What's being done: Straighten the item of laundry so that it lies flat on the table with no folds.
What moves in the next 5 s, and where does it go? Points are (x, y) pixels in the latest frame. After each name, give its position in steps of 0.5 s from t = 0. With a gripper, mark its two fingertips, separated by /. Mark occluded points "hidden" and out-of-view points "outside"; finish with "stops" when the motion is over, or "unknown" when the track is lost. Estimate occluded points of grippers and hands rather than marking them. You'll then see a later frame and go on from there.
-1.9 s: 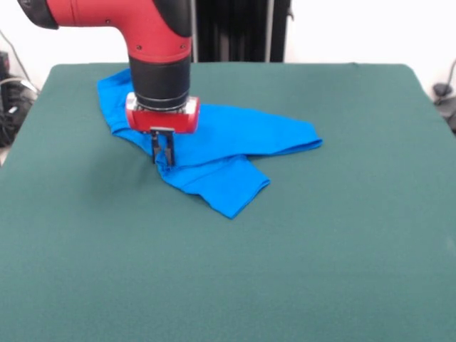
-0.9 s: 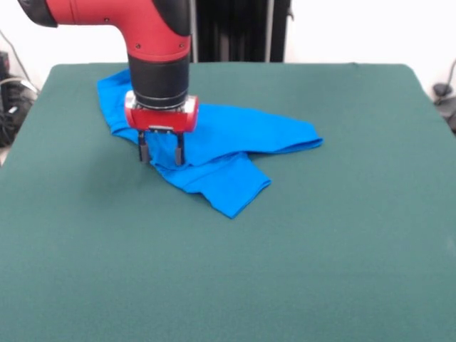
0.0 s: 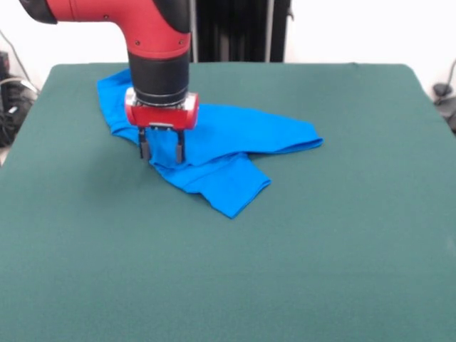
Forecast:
blue printed T-shirt: (202, 138) (202, 138) (202, 138) (202, 138) (202, 138) (202, 138) (201, 137) (199, 136) (195, 130) (194, 128) (194, 125)
gripper: (175, 163)/(150, 160) (182, 144)/(156, 141) (187, 142)/(161, 139) (189, 141)/(164, 138) (196, 144)/(172, 142) (184, 146)/(184, 146) (184, 146)/(184, 146) (186, 120)/(186, 120) (189, 92)/(189, 92) (195, 89)/(195, 89) (197, 79)/(197, 79)

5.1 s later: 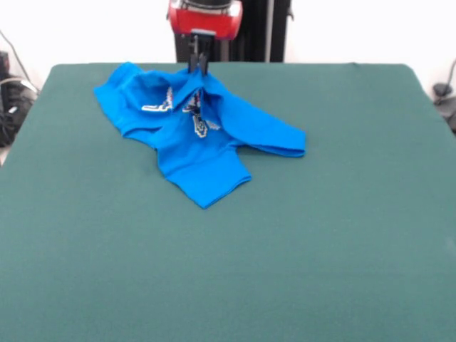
gripper: (200, 76)/(200, 76) (217, 57)/(217, 57) (230, 59)/(230, 59) (240, 62)/(232, 61) (242, 58)/(221, 55) (217, 40)/(196, 34) (202, 45)/(180, 37) (195, 66)/(172, 59) (190, 84)/(168, 77) (190, 100)/(168, 92) (184, 113)/(161, 105)

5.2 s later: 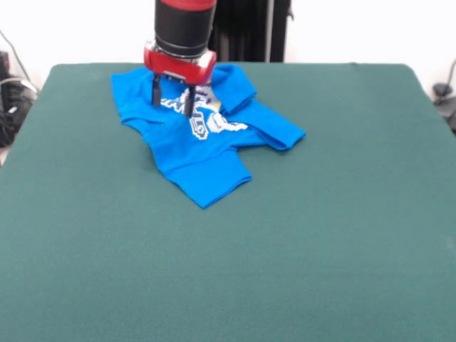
gripper: (181, 117)/(159, 109) (173, 128)/(150, 119) (171, 146)/(148, 138) (174, 159)/(151, 150) (167, 156)/(167, 156) (167, 157)/(167, 157) (165, 159)/(165, 159) (165, 159)/(165, 159) (165, 159)/(165, 159) (164, 159)/(164, 159) (157, 159)/(157, 159)

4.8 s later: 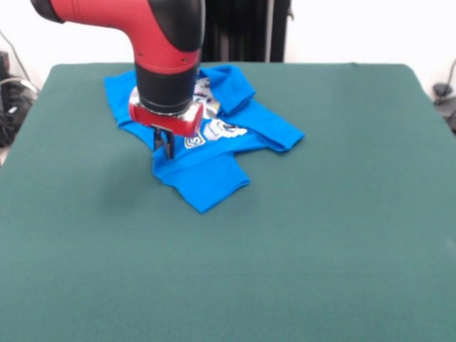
blue printed T-shirt: (195, 128) (189, 136) (182, 143) (176, 148) (172, 153) (162, 165) (148, 173) stops
gripper: (160, 159)/(160, 159) (148, 157)/(148, 157) (133, 159)/(133, 159) (128, 164)/(128, 164) (125, 169)/(125, 169) (110, 176)/(110, 176) (87, 186)/(87, 186) (101, 199)/(90, 194) (113, 206)/(89, 196) (115, 188)/(89, 178) (112, 163)/(84, 153)

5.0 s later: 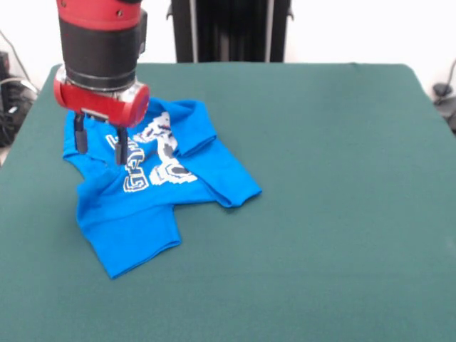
gripper: (112, 163)/(84, 153) (132, 159)/(103, 149) (165, 157)/(136, 148) (197, 152)/(169, 145) (192, 156)/(165, 149) (172, 154)/(145, 147) (171, 159)/(144, 152) (175, 169)/(150, 162) (179, 172)/(154, 165) (181, 171)/(156, 164) (189, 169)/(165, 163)

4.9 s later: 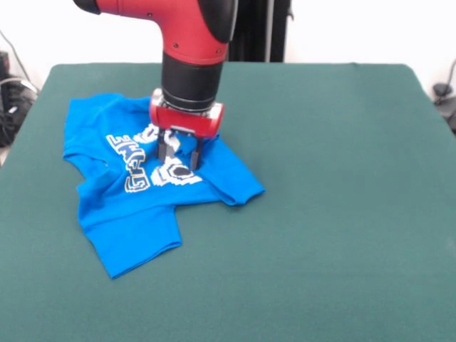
blue printed T-shirt: (150, 172) (150, 171) (152, 171) (155, 170) (157, 169) stops
gripper: (186, 170)/(162, 163) (200, 163)/(176, 156) (214, 158)/(191, 151) (230, 154)/(207, 148) (252, 149)/(229, 144) (277, 142)/(253, 137) (286, 132)/(262, 126) (218, 113)/(195, 105) (153, 97)/(131, 86) (145, 109)/(124, 99) (159, 130)/(138, 121)

